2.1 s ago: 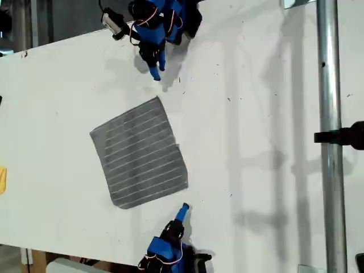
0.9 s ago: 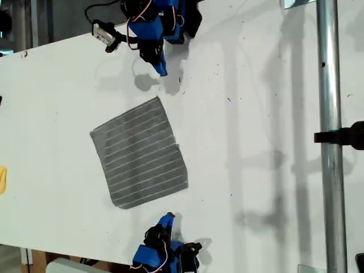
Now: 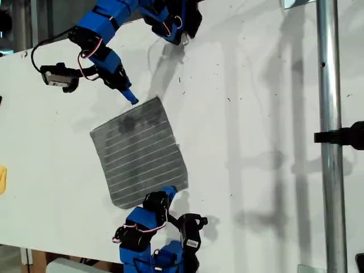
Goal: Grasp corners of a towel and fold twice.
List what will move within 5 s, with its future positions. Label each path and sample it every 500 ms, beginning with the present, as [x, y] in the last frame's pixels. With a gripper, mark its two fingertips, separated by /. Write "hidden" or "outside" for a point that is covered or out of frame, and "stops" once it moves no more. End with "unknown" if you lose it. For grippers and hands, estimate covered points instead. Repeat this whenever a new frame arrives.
robot's left gripper: [173, 184]/[173, 184] [174, 184]/[174, 184] [174, 185]/[174, 185] [175, 185]/[175, 185] [175, 186]/[175, 186] [176, 187]/[176, 187] [169, 181]/[169, 183] [164, 179]/[158, 195] [175, 175]/[169, 191] [181, 176]/[177, 191] [180, 174]/[180, 174]
robot's right gripper: [128, 84]/[131, 96] [129, 86]/[137, 102] [144, 97]/[154, 110] [145, 97]/[154, 109] [146, 97]/[151, 104] [147, 100]/[147, 100] stops

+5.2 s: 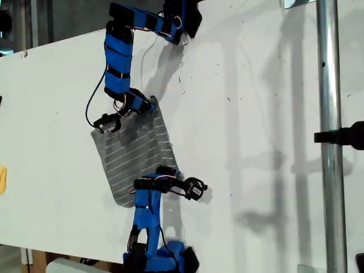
grey striped towel: [138, 152] [153, 147] [165, 144] [148, 151] stops
robot's left gripper: [179, 173]/[179, 174] [196, 180]/[196, 180] [194, 177]/[193, 177] [151, 184]/[151, 184] [151, 188]/[151, 189] [166, 184]/[166, 185] [163, 193]/[162, 205] [161, 209]/[163, 228] [172, 214]/[177, 229] [176, 206]/[176, 207] [180, 204]/[180, 205]
robot's right gripper: [149, 101]/[149, 101] [167, 96]/[167, 96] [169, 100]/[170, 100] [125, 108]/[125, 108] [126, 108]/[126, 109] [139, 103]/[139, 103] [136, 98]/[137, 101] [122, 82]/[125, 96] [131, 60]/[127, 76] [139, 66]/[135, 86] [133, 87]/[132, 107]

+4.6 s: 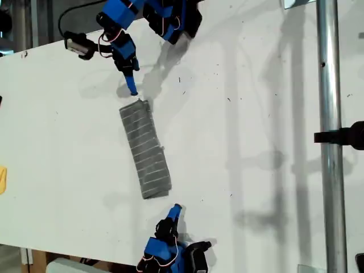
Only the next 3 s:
grey striped towel: [146, 149] [146, 149] [148, 148] [153, 135] [160, 116] [161, 119] [162, 121]
robot's right gripper: [136, 68]/[133, 89] [136, 90]/[134, 110] [142, 111]/[140, 123] [145, 88]/[145, 89] [142, 109]/[142, 110] [119, 129]/[118, 150] [136, 78]/[135, 78]

